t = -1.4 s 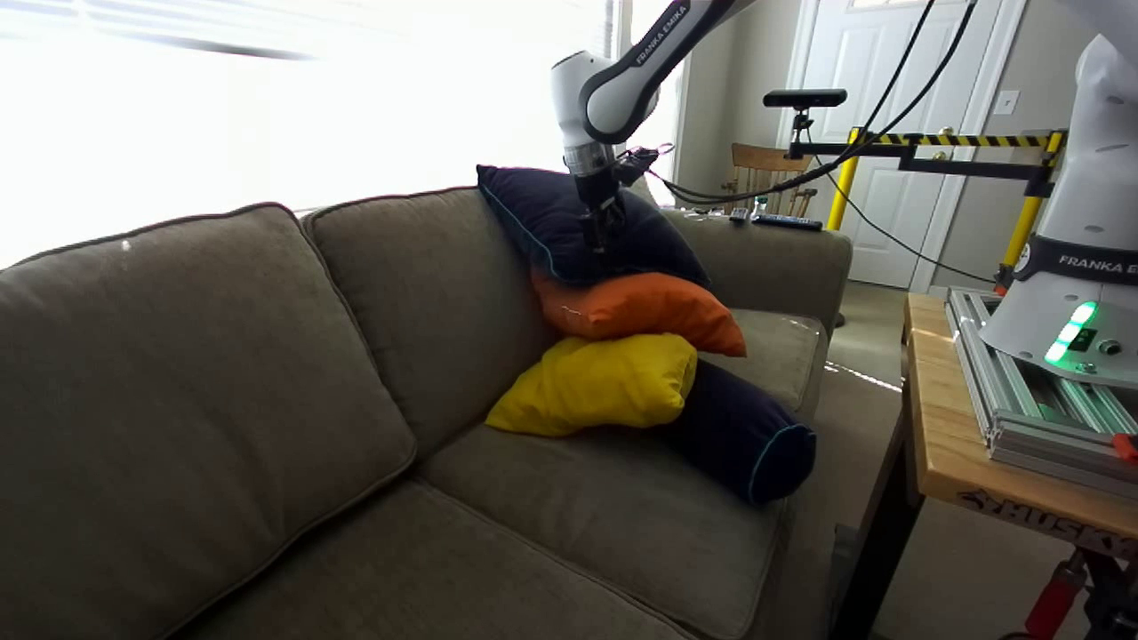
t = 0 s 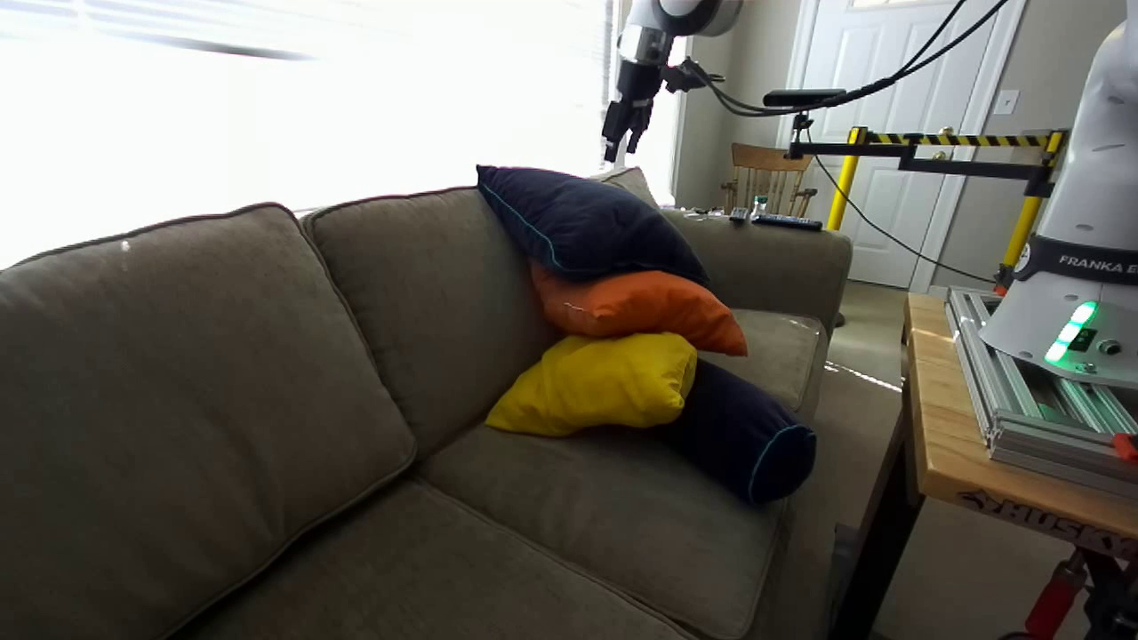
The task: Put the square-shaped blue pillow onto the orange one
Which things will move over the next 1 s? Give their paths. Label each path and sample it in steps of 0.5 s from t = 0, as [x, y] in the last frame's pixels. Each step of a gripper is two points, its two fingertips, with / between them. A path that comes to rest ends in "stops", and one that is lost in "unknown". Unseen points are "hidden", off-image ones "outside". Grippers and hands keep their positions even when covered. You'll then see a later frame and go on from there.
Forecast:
gripper: [631, 153]/[610, 161] [649, 172]/[631, 173] [664, 166]/[645, 168]

